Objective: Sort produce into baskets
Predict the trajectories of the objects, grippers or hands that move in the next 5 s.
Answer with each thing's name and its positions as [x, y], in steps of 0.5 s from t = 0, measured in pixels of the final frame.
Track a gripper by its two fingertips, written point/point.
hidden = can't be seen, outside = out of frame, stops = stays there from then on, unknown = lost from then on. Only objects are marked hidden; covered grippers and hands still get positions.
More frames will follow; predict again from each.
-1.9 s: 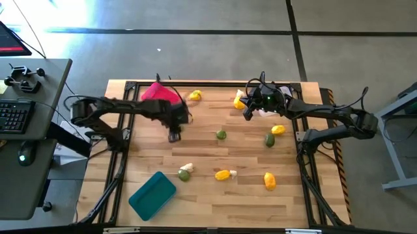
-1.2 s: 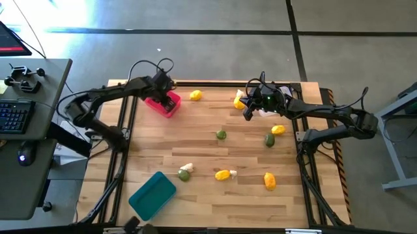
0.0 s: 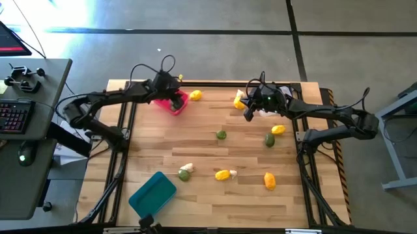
green lime: hidden [176, 99] hidden hidden hidden [166, 108] [166, 108] hidden hidden hidden hidden
small green fruit: [174, 108] [177, 107] hidden hidden [167, 114] [167, 114] [167, 114] hidden hidden hidden hidden
robot's left gripper: [180, 90]/[183, 94] [174, 97]/[176, 99] [165, 102]/[166, 102] [173, 103]/[173, 103] [181, 104]/[181, 104] [180, 100]/[180, 100] [184, 99]/[184, 99] [188, 107]/[188, 107] [189, 111]/[189, 111] [192, 118]/[192, 118] [193, 123]/[193, 125]
robot's right gripper: [240, 101]/[241, 100] [238, 105]/[239, 104] [238, 105]/[239, 104] [238, 105]/[239, 104] [238, 105]/[239, 104] [238, 105]/[239, 104] [229, 123]/[230, 118] [223, 136]/[226, 126] [221, 139]/[223, 129] [219, 138]/[220, 130] [218, 136]/[219, 131]

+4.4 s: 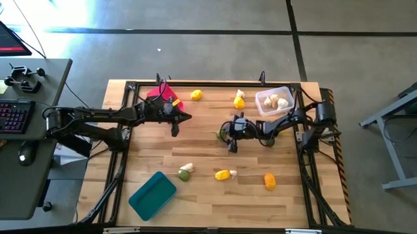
green lime: [222, 135] [216, 132] [210, 129] [205, 125] [200, 122] [201, 130] [205, 148] [211, 160] stops
robot's left gripper: [192, 117]/[192, 117] [193, 124]/[193, 125] [196, 129]/[196, 132] [198, 121]/[198, 130] [197, 115]/[199, 125] [200, 122]/[200, 131] [200, 128]/[200, 132] [197, 142]/[196, 145] [203, 150]/[201, 157] [214, 155]/[209, 165] [215, 156]/[209, 165]
robot's right gripper: [220, 139]/[221, 131] [218, 136]/[219, 131] [210, 134]/[210, 129] [204, 125]/[204, 120] [200, 122]/[200, 117] [201, 126]/[201, 121] [202, 127]/[202, 119] [215, 139]/[215, 130] [217, 152]/[219, 144] [218, 159]/[220, 150] [220, 159]/[221, 149]

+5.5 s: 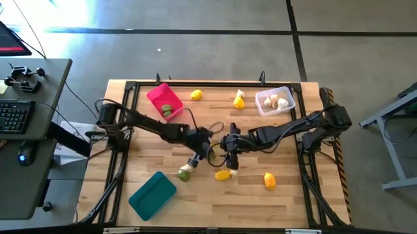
green lime: [211, 155] [190, 120] [176, 102] [175, 105] [176, 106] hidden hidden hidden hidden hidden hidden
robot's left gripper: [213, 152]/[211, 157] [195, 108]/[196, 113] [173, 101]/[175, 105] [171, 102]/[174, 105] [171, 99]/[176, 105] [180, 96]/[182, 99] [191, 100]/[191, 100] [193, 106]/[193, 106] stops
robot's right gripper: [221, 155]/[222, 145] [222, 136]/[224, 126] [224, 125]/[225, 116] [222, 118]/[224, 110] [223, 115]/[225, 106] [225, 113]/[226, 111] [232, 121]/[232, 121] [259, 137]/[262, 135] [267, 138]/[278, 136] [262, 142]/[273, 141] [257, 138]/[262, 136]

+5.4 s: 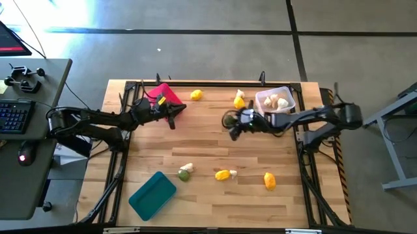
dark green avocado: [230, 121] [205, 116] [201, 116] [201, 117] [202, 117] [202, 118] [202, 118] [203, 119] [198, 111] hidden hidden
robot's left gripper: [187, 106]/[187, 106] [194, 111]/[194, 116] [198, 110]/[199, 120] [199, 114]/[200, 120] [199, 111]/[200, 114] [200, 113]/[200, 115] [199, 113]/[199, 122] [201, 115]/[201, 123] [199, 109]/[199, 114] [169, 92]/[171, 95] [166, 95]/[169, 98]
robot's right gripper: [227, 125]/[231, 121] [204, 120]/[205, 114] [203, 120]/[203, 113] [202, 121]/[202, 114] [202, 123]/[203, 110] [202, 122]/[202, 115] [202, 122]/[202, 116] [202, 123]/[202, 117] [204, 122]/[205, 111] [207, 117]/[210, 106] [208, 116]/[210, 106]

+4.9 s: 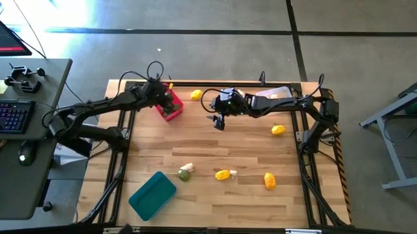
round green fruit: [184, 175] [184, 175] [184, 175] [184, 175] [184, 175] [184, 175] hidden hidden [192, 152] [182, 122] [171, 98]
robot's left gripper: [166, 95]/[169, 98] [165, 95]/[172, 101] [173, 97]/[177, 103] [183, 148]/[181, 153] [186, 166]/[182, 175] [186, 167]/[180, 176] [186, 169]/[181, 177] [191, 171]/[188, 175] [191, 168]/[190, 171] [173, 112]/[174, 115] [165, 99]/[166, 101]
robot's right gripper: [208, 116]/[210, 106] [208, 117]/[210, 106] [208, 117]/[211, 107] [208, 119]/[210, 108] [210, 120]/[213, 110] [212, 121]/[214, 110] [212, 121]/[214, 110] [212, 121]/[214, 110] [213, 122]/[215, 111] [215, 119]/[217, 108] [217, 112]/[220, 102]

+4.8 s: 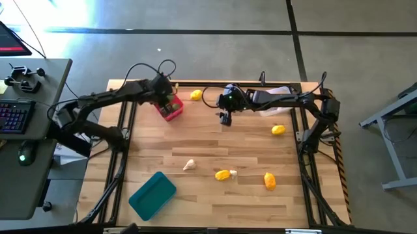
robot's left gripper: [165, 98]/[167, 100] [169, 101]/[171, 103] [171, 91]/[176, 97] [183, 87]/[185, 94] [183, 93]/[185, 99] [184, 94]/[186, 101] [185, 94]/[187, 101] [185, 93]/[188, 101] [186, 94]/[188, 101] [188, 98]/[190, 105] [193, 121]/[193, 123]
robot's right gripper: [217, 114]/[219, 103] [217, 111]/[220, 101] [226, 98]/[234, 91] [237, 94]/[246, 90] [238, 97]/[246, 94] [235, 88]/[237, 86] [261, 96]/[264, 94] [268, 104]/[270, 103] [264, 105]/[266, 104] [263, 102]/[270, 97] [255, 101]/[256, 101]

